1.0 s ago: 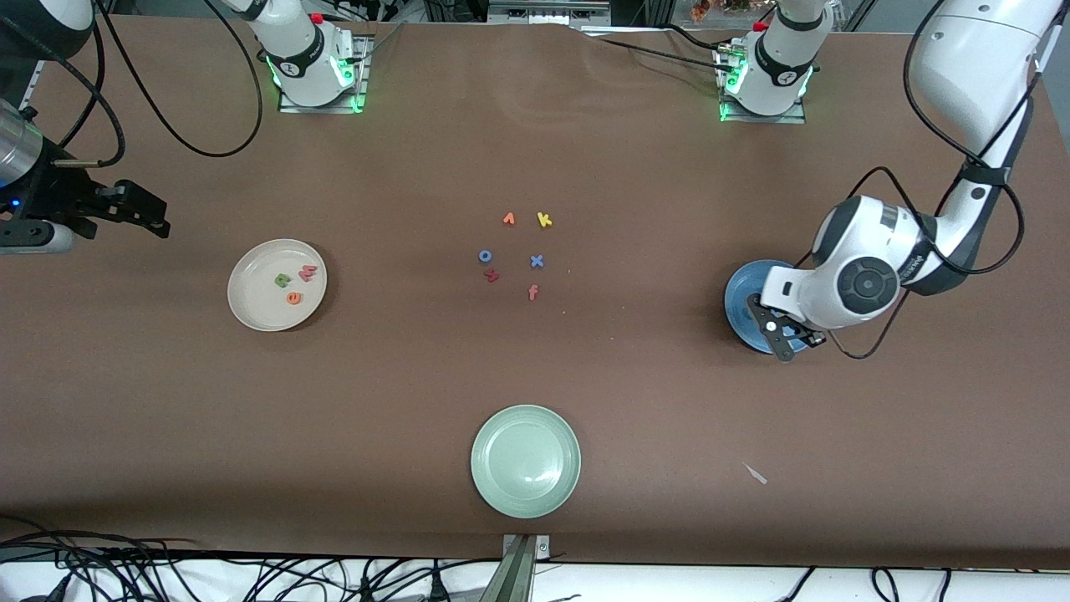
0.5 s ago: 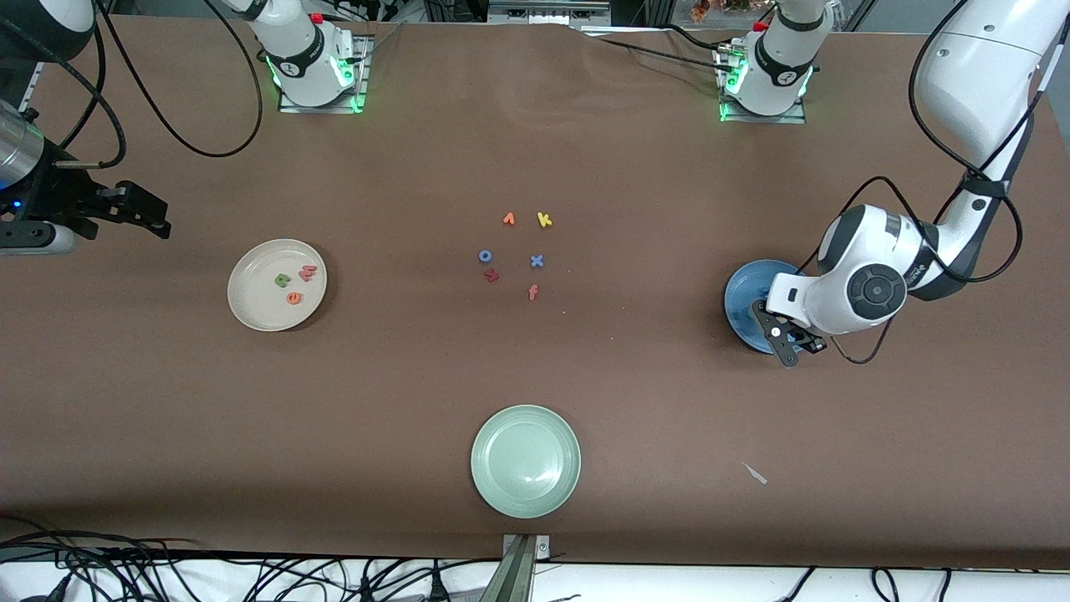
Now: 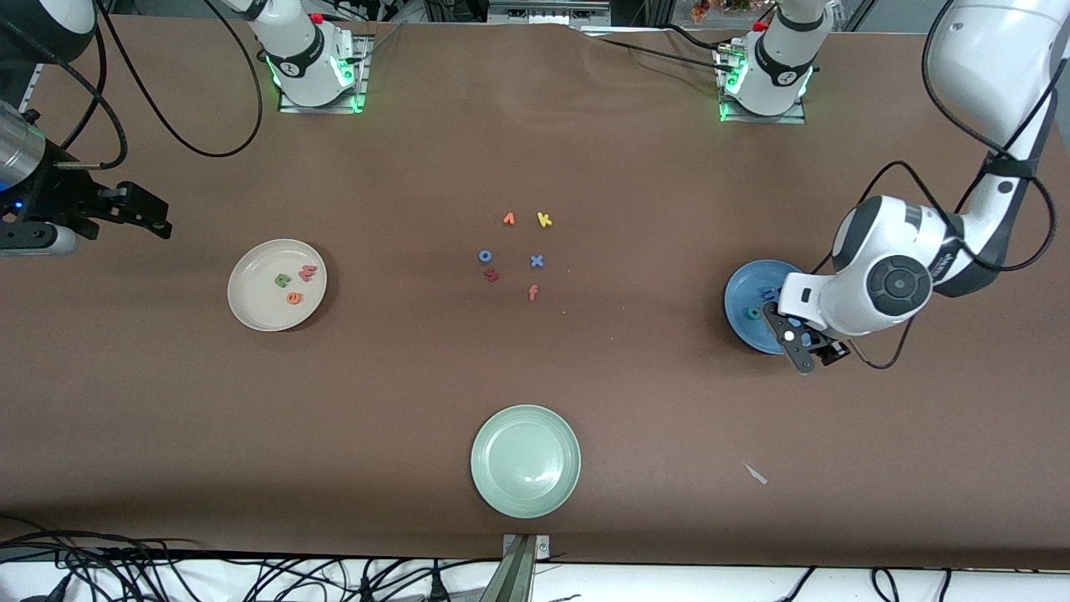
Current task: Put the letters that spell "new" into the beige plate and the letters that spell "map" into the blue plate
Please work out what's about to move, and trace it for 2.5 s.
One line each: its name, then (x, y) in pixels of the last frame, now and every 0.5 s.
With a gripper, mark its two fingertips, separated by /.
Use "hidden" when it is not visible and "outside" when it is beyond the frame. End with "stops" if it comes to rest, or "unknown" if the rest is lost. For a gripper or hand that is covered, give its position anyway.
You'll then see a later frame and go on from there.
robot's left gripper: (784, 308)/(808, 346) (808, 292)/(842, 336) (800, 268)/(856, 302) (820, 225)/(888, 235) (837, 220)/(903, 225) (835, 217)/(899, 222)

